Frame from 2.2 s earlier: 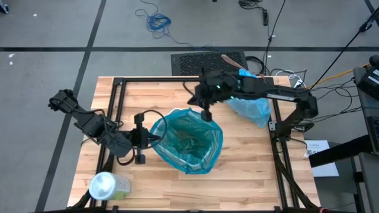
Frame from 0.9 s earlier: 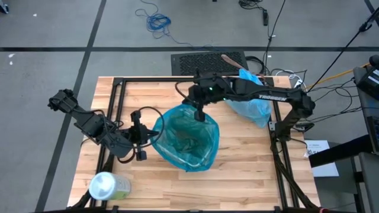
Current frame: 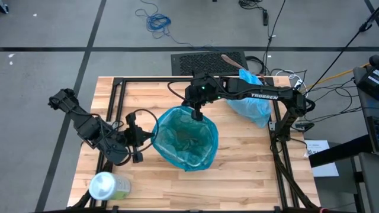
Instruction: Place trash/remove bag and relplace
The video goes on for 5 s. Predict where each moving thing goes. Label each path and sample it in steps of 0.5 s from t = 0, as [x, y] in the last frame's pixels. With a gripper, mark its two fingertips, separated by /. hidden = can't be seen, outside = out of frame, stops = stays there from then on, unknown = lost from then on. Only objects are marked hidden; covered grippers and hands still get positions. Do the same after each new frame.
white trash bin: [185, 138] [185, 138] [187, 138] [188, 138] [189, 137] [190, 136] [190, 135] stops
teal plastic bin liner: [185, 138] [185, 138] [187, 138] [187, 138] [188, 137] [190, 136] [190, 135] stops
robot's left gripper: [155, 135]/[155, 135] [151, 134]/[151, 134] [155, 143]/[155, 143] [157, 148]/[157, 148] [159, 152]/[159, 152] [171, 148]/[171, 148] stops
robot's right gripper: [182, 104]/[182, 104] [183, 104]/[183, 104] [185, 106]/[185, 106] [187, 109]/[187, 109] [188, 107]/[188, 107] [188, 106]/[188, 106] [189, 104]/[189, 104] [214, 88]/[214, 88] [230, 107]/[230, 106] [218, 120]/[220, 115] [218, 121]/[218, 121]

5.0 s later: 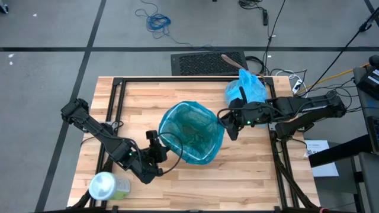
robot's left gripper: [171, 148]/[171, 148] [171, 148]/[171, 148] [171, 148]/[171, 148] [171, 148]/[171, 148] [171, 148]/[171, 148] [170, 148]/[170, 148] [168, 153]/[168, 154] [166, 157]/[166, 158] [182, 164]/[182, 165] [188, 164]/[188, 164] [187, 161]/[187, 161]
robot's right gripper: [218, 121]/[218, 121] [223, 122]/[223, 122] [223, 126]/[223, 126] [220, 132]/[220, 132] [220, 136]/[220, 136] [224, 146]/[226, 138] [221, 146]/[221, 137] [198, 129]/[198, 129] [189, 120]/[189, 120] [191, 119]/[191, 119] [190, 124]/[190, 124]

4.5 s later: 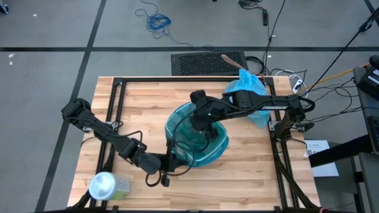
robot's left gripper: [188, 164]/[188, 164] [187, 161]/[187, 161] [186, 161]/[186, 161] [185, 159]/[185, 159] [184, 159]/[184, 159] [183, 159]/[183, 159] [183, 160]/[183, 160] [166, 149]/[166, 149] [167, 110]/[167, 110] [184, 95]/[184, 99] [192, 96]/[191, 101]
robot's right gripper: [191, 119]/[191, 119] [190, 124]/[190, 124] [190, 125]/[190, 125] [195, 129]/[195, 129] [197, 134]/[197, 134] [198, 135]/[198, 135] stops

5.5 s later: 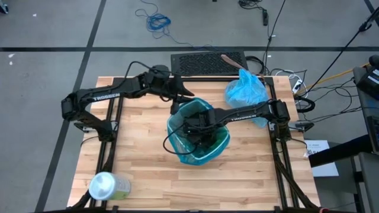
white trash bin: [198, 131] [199, 132] [200, 133] [201, 134] [201, 135] [201, 135] [202, 135] [202, 136] [203, 137] stops
teal plastic bin liner: [198, 131] [199, 131] [200, 132] [201, 133] [201, 134] [201, 135] [202, 135] [202, 136] [203, 137] stops
robot's left gripper: [193, 96]/[193, 100] [195, 100]/[195, 100] [191, 107]/[191, 107] [184, 96]/[184, 96] [182, 97]/[182, 97] [186, 105]/[186, 106] [182, 96]/[182, 103] [177, 96]/[177, 103] stops
robot's right gripper: [200, 138]/[200, 138] [200, 139]/[200, 139] [200, 140]/[200, 140] [200, 140]/[200, 140] [202, 142]/[202, 142] [202, 142]/[202, 142] [202, 142]/[202, 142] [203, 141]/[203, 141] [203, 141]/[203, 141] [203, 142]/[203, 142] [200, 145]/[200, 145]

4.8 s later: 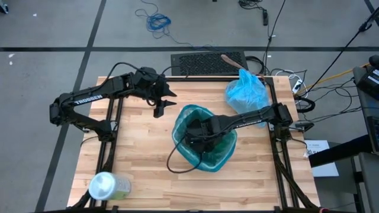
robot's left gripper: [176, 97]/[176, 104] [176, 97]/[176, 104] [175, 97]/[175, 104] [175, 97]/[175, 104] [176, 99]/[175, 106] [176, 99]/[175, 106] [176, 99]/[175, 106] [176, 99]/[175, 106] [176, 99]/[175, 106] [174, 99]/[174, 105] [178, 109]/[178, 109]
robot's right gripper: [203, 143]/[203, 143] [204, 144]/[204, 144] [203, 141]/[203, 141] [203, 142]/[203, 142] [205, 143]/[205, 143] [204, 143]/[204, 143] [204, 141]/[204, 141] [203, 134]/[203, 134] [204, 132]/[204, 132] [217, 127]/[217, 127] [238, 140]/[238, 140]

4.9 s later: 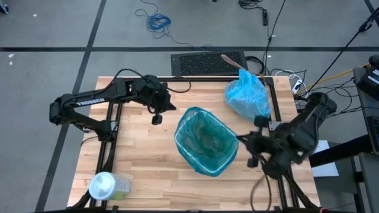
white trash bin: [207, 141] [205, 141] [205, 141] [203, 140] [203, 140] [195, 134] [191, 128] stops
teal plastic bin liner: [206, 141] [205, 141] [204, 141] [203, 140] [203, 140] [195, 134] [190, 128] stops
robot's left gripper: [175, 109]/[175, 109] [185, 112]/[185, 112] [183, 116]/[183, 116] [181, 117]/[181, 117] [175, 110]/[175, 110] [168, 108]/[168, 108] [163, 107]/[163, 107] [147, 112]/[147, 112] [150, 117]/[150, 117] [151, 115]/[151, 115] [150, 112]/[150, 112]
robot's right gripper: [236, 134]/[236, 134] [236, 148]/[236, 148] [232, 140]/[232, 140] [232, 134]/[232, 134] [237, 156]/[237, 156] [221, 147]/[221, 147] [220, 120]/[220, 120] [233, 119]/[233, 119] [233, 120]/[233, 120] [235, 114]/[235, 114] [238, 111]/[238, 111]

